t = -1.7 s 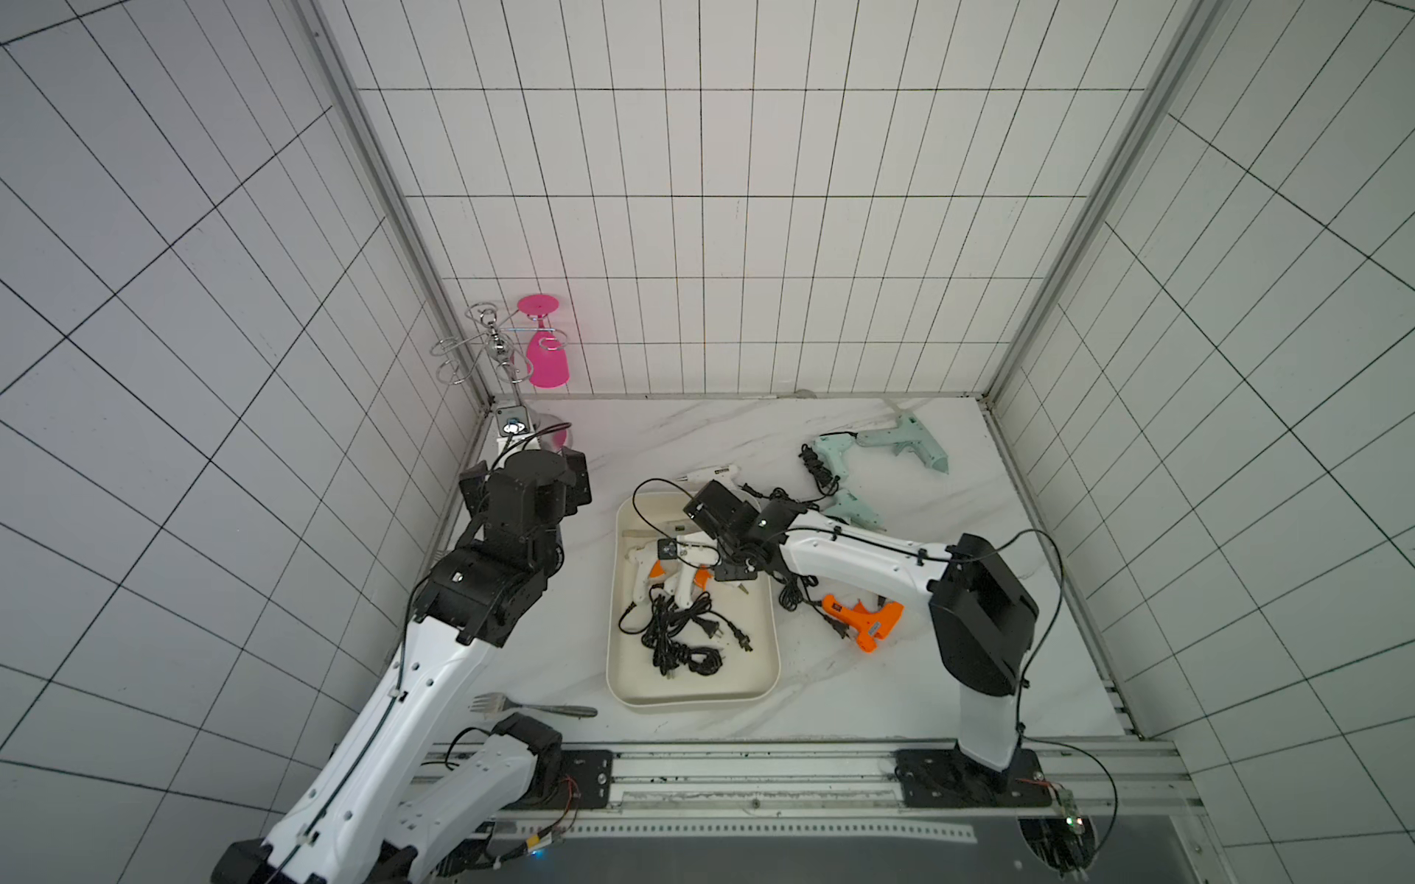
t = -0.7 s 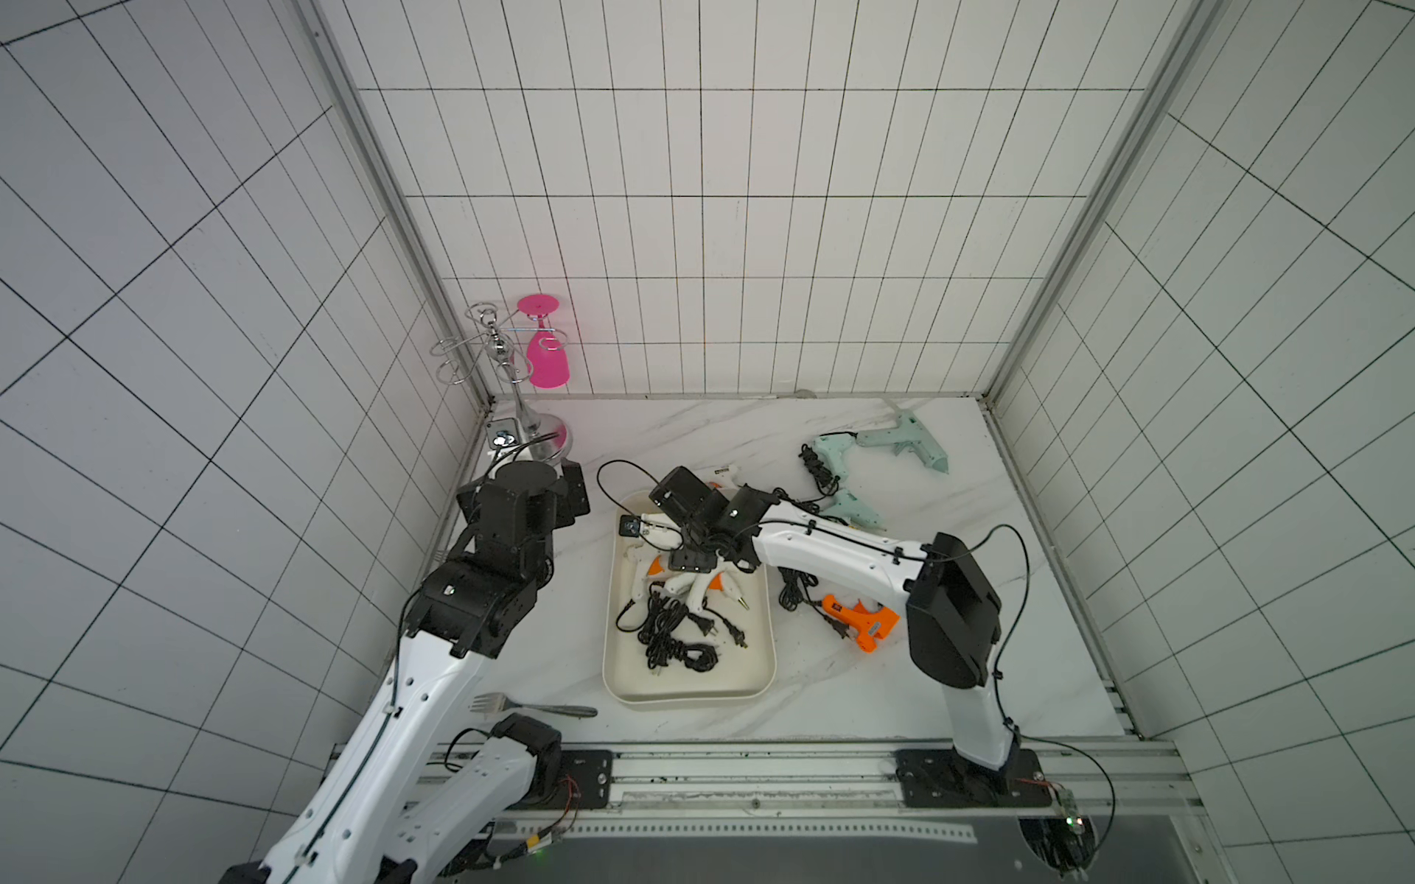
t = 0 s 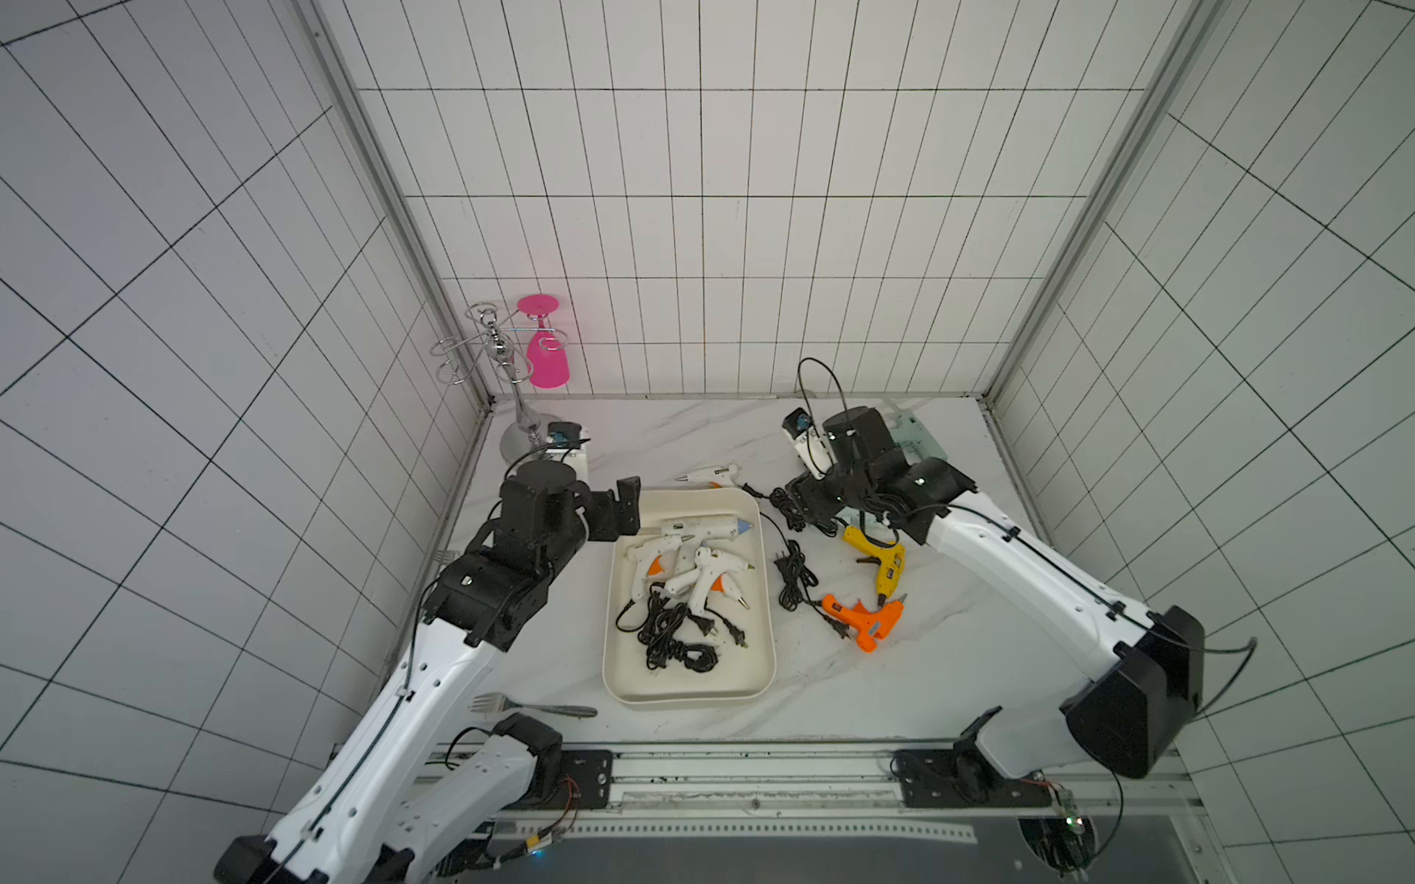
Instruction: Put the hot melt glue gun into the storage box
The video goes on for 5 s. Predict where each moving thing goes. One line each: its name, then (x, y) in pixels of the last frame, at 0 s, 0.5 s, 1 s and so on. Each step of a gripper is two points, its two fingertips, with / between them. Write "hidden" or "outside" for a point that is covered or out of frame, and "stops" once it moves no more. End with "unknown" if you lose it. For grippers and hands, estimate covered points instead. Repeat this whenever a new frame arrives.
robot's left gripper: (577, 482)/(637, 482) (688, 568)/(728, 582) (694, 584)/(729, 591) (690, 559)/(727, 561) (673, 527)/(725, 539) (722, 511)/(770, 552) (749, 508)/(786, 560) (758, 531)/(796, 574) (763, 544)/(799, 587) (746, 547)/(782, 592) (750, 552)/(785, 598)
robot's right gripper: (786, 492)/(821, 465) (878, 550)/(918, 551) (871, 575)/(904, 579) (873, 586)/(903, 590) (884, 586)/(903, 587) (898, 542)/(918, 537) (876, 553)/(890, 545) (872, 552)/(876, 550) (893, 576)/(927, 565) (898, 587)/(928, 578) (905, 581)/(917, 577)

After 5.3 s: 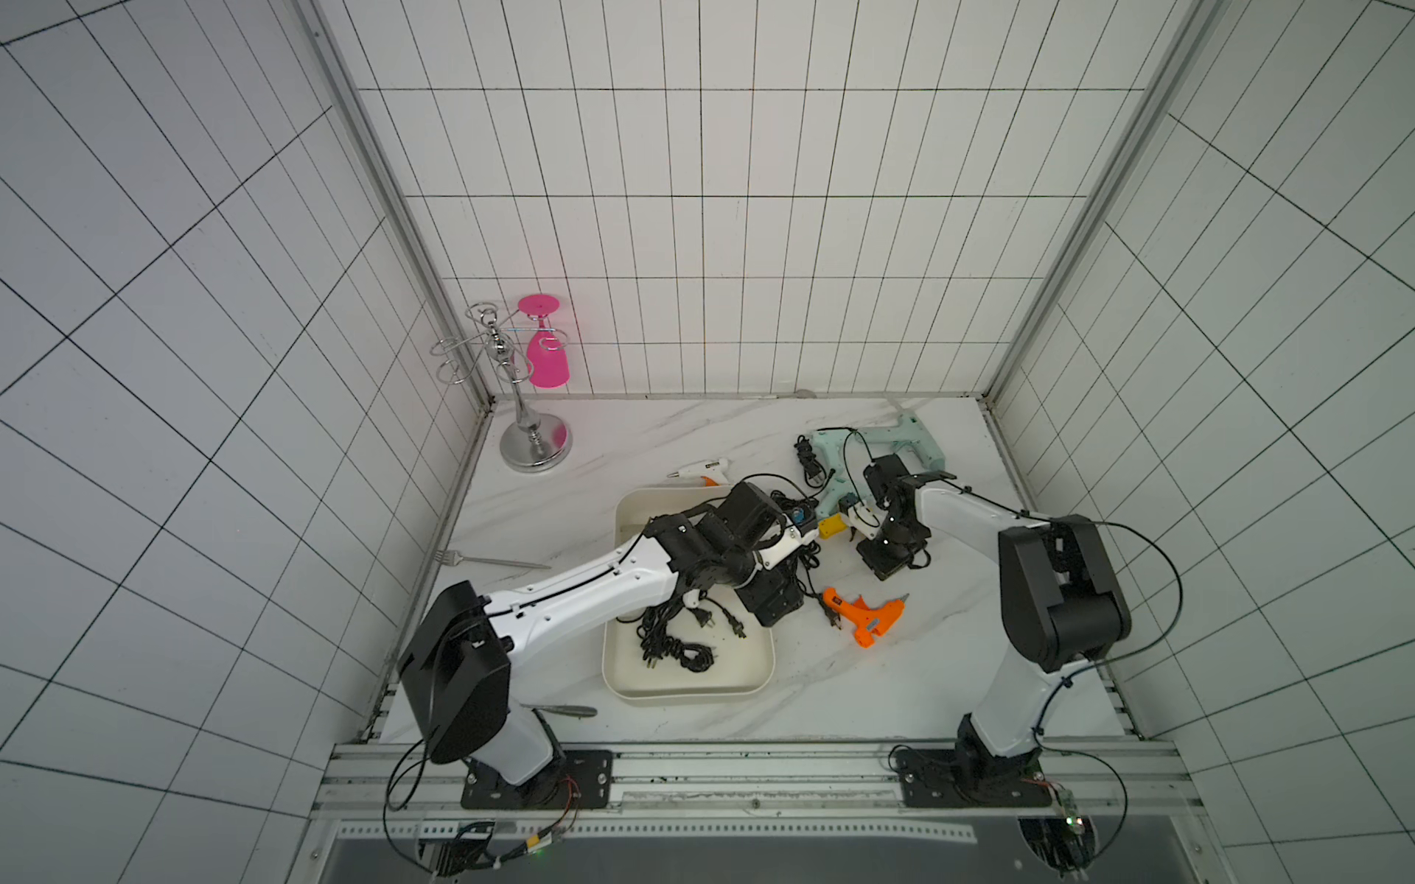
yellow glue gun: (842, 526) (851, 517) (849, 517) (849, 513) (847, 511) hidden (836, 515) (801, 502) (696, 513) (670, 537) (670, 539)
robot's left gripper: (764, 556)/(798, 603) (766, 534)/(802, 581) (749, 542)/(784, 589) (741, 539)/(778, 583) (757, 520)/(792, 569) (779, 509)/(811, 554) (793, 537)/(804, 552) (757, 524)/(774, 538) (656, 547)/(674, 552) (649, 590)/(666, 589) (625, 604)/(679, 593)
robot's right gripper: (878, 570)/(879, 570) (878, 553)/(907, 537) (868, 539)/(896, 523) (864, 531)/(877, 522) (868, 519)/(882, 506) (854, 550)/(867, 535) (847, 551)/(861, 536) (814, 531)/(857, 491) (828, 497)/(880, 467) (825, 523)/(875, 496) (842, 529)/(894, 511)

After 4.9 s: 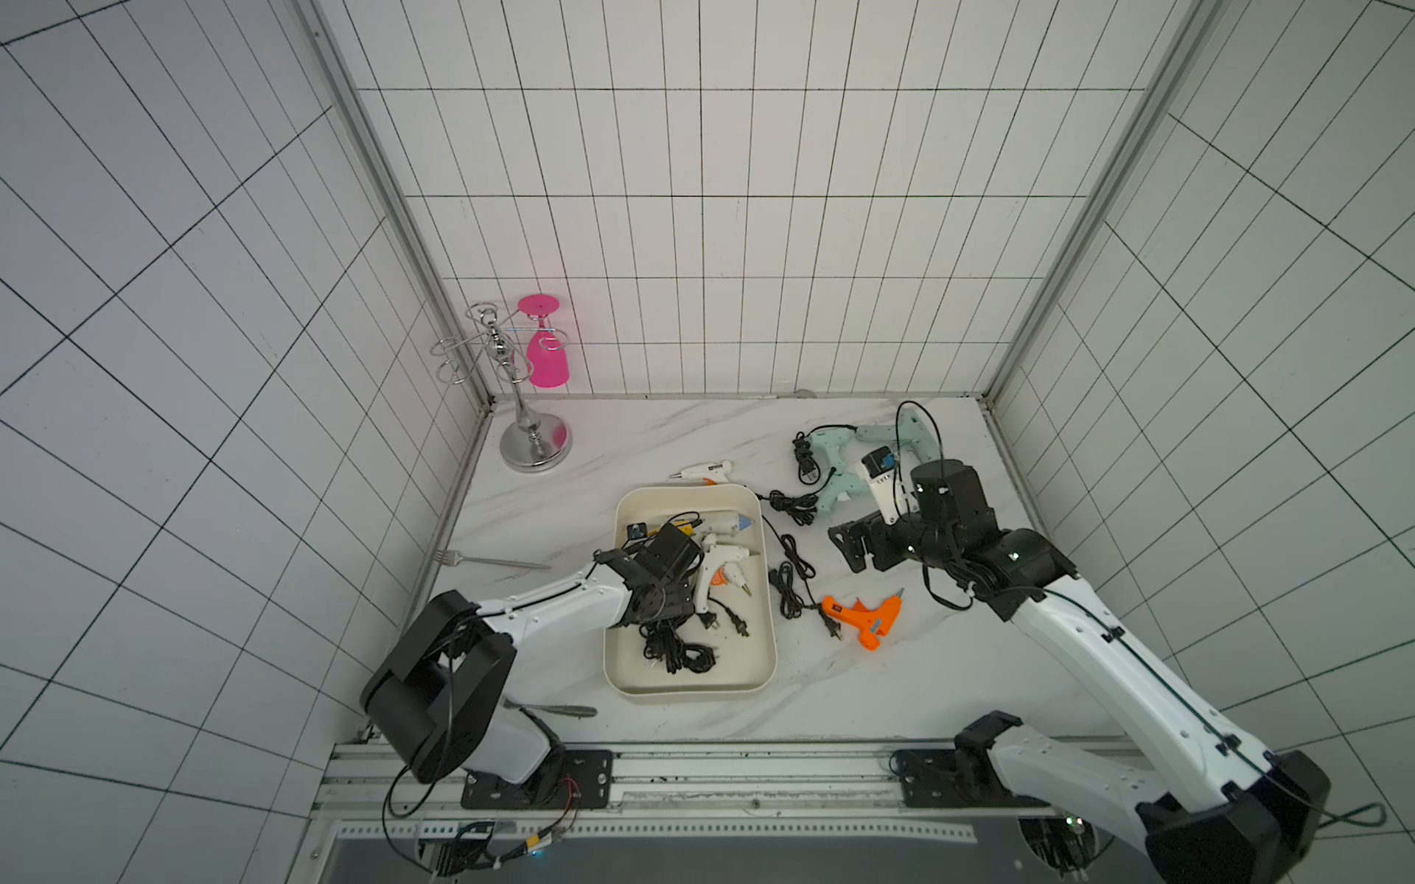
orange glue gun: (864, 617) (864, 617) (864, 617) (864, 617) (864, 619) (864, 610) (867, 597) (871, 606) (860, 608) (835, 593) (701, 541)
robot's left gripper: (625, 606)/(676, 597) (661, 555)/(719, 558) (723, 546)/(773, 558) (723, 551)/(774, 567) (708, 536)/(760, 556) (763, 564)/(801, 618) (829, 571)/(844, 627) (844, 572)/(846, 610) (843, 556)/(847, 578) (809, 562)/(824, 590) (672, 559)/(698, 560)
robot's right gripper: (831, 532)/(882, 509) (865, 552)/(918, 559) (883, 586)/(929, 607) (879, 598)/(916, 622) (877, 602)/(899, 618) (885, 590)/(901, 598) (881, 571)/(898, 576) (877, 578)/(894, 582) (874, 578)/(898, 584) (897, 500)/(956, 518) (874, 520)/(925, 542)

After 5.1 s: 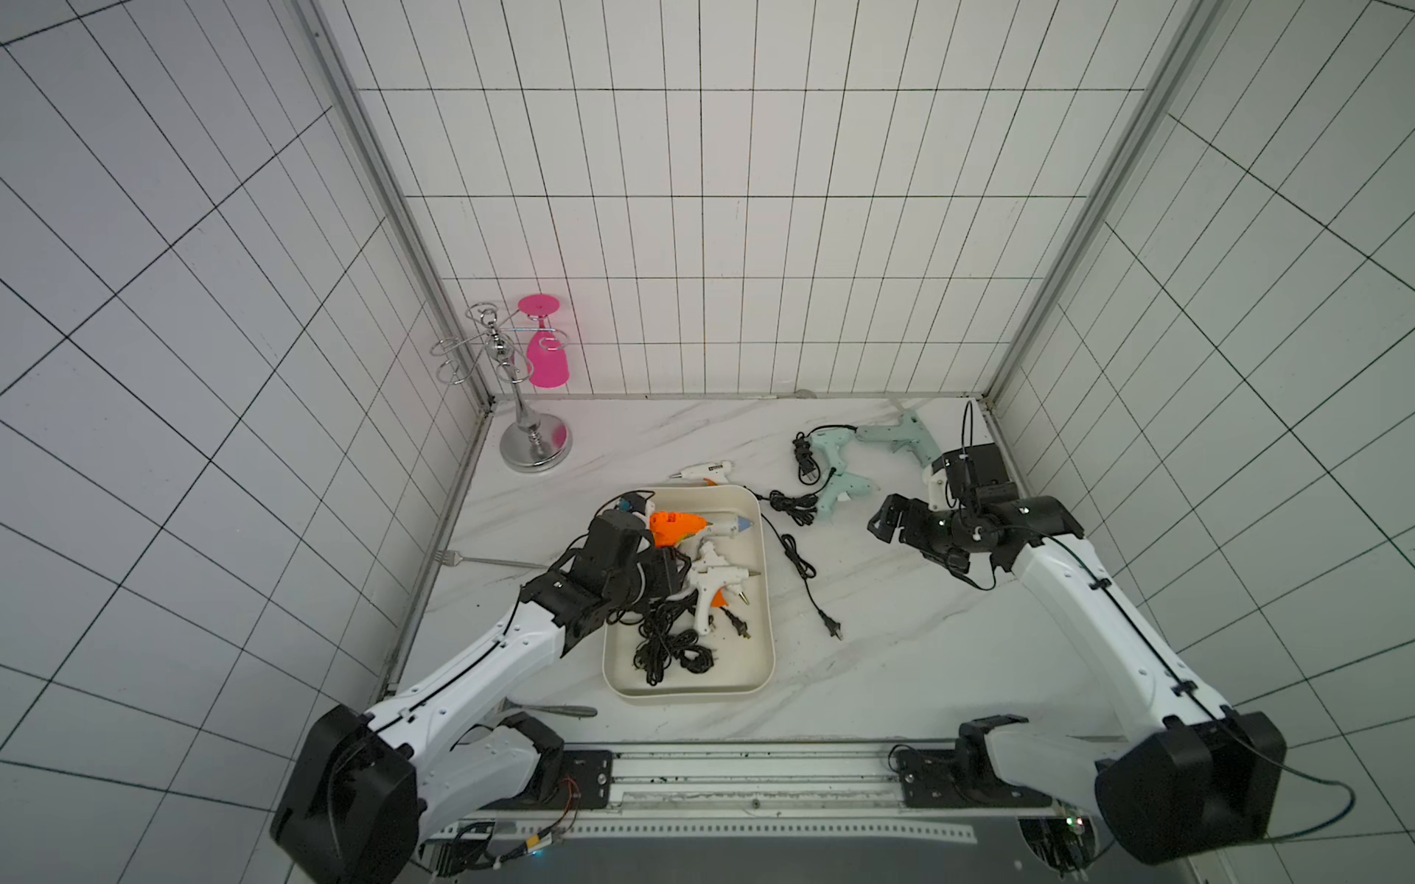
orange glue gun: (670, 530) (683, 515) (696, 515) (705, 537) (694, 559) (696, 561) (703, 566) hidden hidden (709, 570) (708, 570)
robot's left gripper: (667, 566)/(690, 562) (699, 559)/(713, 543) (719, 559)/(728, 537) (727, 571)/(743, 533) (687, 570)/(723, 532) (677, 606)/(713, 575) (691, 589)/(732, 562) (659, 585)/(712, 588) (645, 568)/(700, 580) (712, 579)/(733, 580) (722, 569)/(736, 568)
robot's right gripper: (868, 526)/(919, 549) (851, 538)/(902, 558) (842, 546)/(893, 565) (838, 549)/(888, 568) (841, 541)/(893, 556) (815, 531)/(845, 535) (756, 554)/(773, 546) (773, 545)/(798, 537) (792, 556)/(822, 548) (840, 495)/(878, 497) (830, 499)/(864, 504)

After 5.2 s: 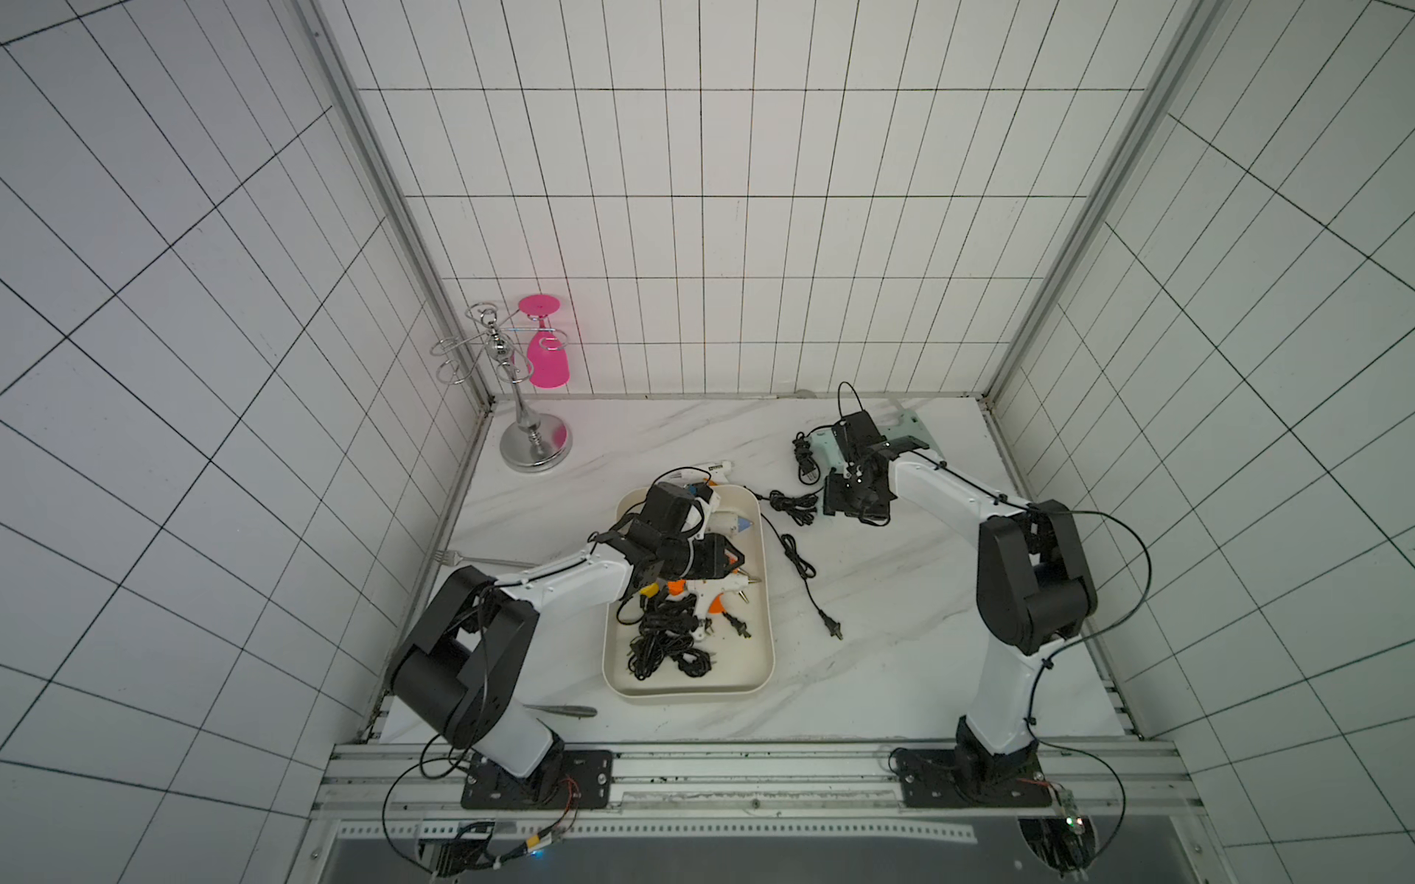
cream storage box: (690, 592) (690, 592) (690, 592) (690, 592) (690, 592) (690, 592) (690, 592) (699, 591) (726, 588) stops
small mint glue gun: (845, 488) hidden hidden hidden (877, 494) (813, 505) (765, 513) (759, 508) (776, 513) hidden hidden
robot's left gripper: (729, 560)/(742, 560) (737, 546)/(752, 545) (730, 533)/(751, 533) (712, 504)/(751, 505) (710, 499)/(756, 504) (646, 492)/(699, 491) (571, 588)/(623, 569) (625, 613)/(644, 601) (645, 609)/(674, 588) (584, 540)/(634, 515) (591, 556)/(644, 538)
robot's right gripper: (830, 508)/(862, 511) (817, 497)/(847, 501) (821, 503)/(838, 505) (858, 536)/(873, 536) (895, 506)/(913, 502) (815, 551)/(828, 540) (773, 543)/(789, 536) (767, 541)/(784, 535) (785, 546)/(803, 541) (735, 577)/(752, 573) (750, 624)/(767, 622)

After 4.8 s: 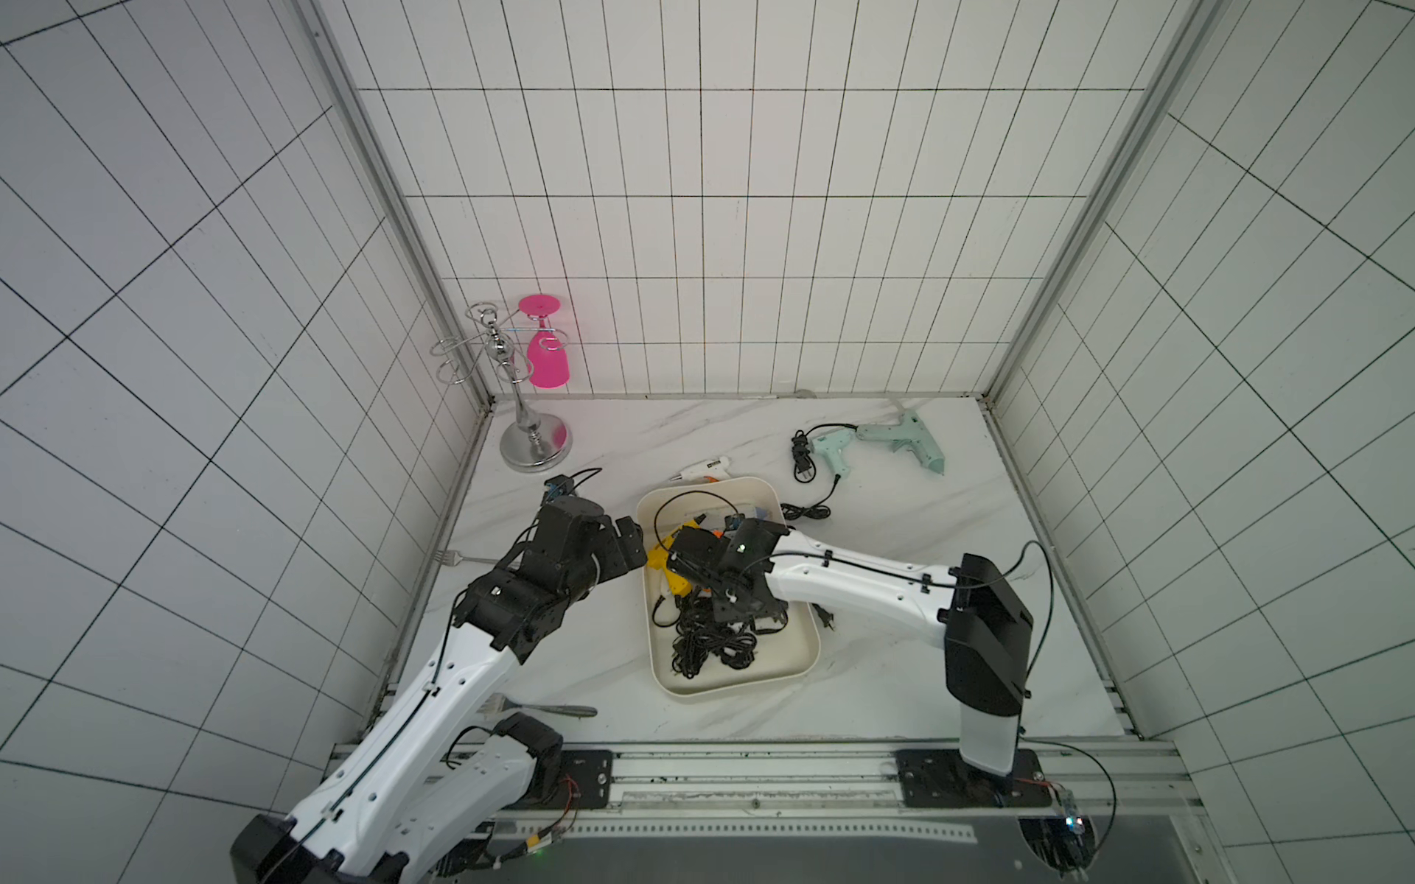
small mint glue gun: (831, 446) (831, 446) (831, 446) (831, 446) (831, 446) (831, 446) (828, 439) (820, 386) (787, 420) (758, 469) (747, 522)
robot's left gripper: (586, 551)/(639, 531) (599, 564)/(651, 548) (608, 557)/(660, 544) (624, 545)/(676, 535) (616, 531)/(670, 523) (607, 532)/(661, 526) (605, 524)/(659, 519) (612, 513)/(666, 508) (621, 537)/(673, 530) (622, 521)/(673, 515) (604, 554)/(658, 545)
robot's right gripper: (742, 603)/(759, 600) (742, 633)/(775, 629) (739, 605)/(787, 591) (844, 475)/(889, 469) (832, 470)/(866, 464) (830, 470)/(851, 464) (830, 472)/(841, 468) (837, 395)/(852, 390) (801, 452)/(817, 446) (764, 504)/(781, 497) (727, 595)/(743, 590)

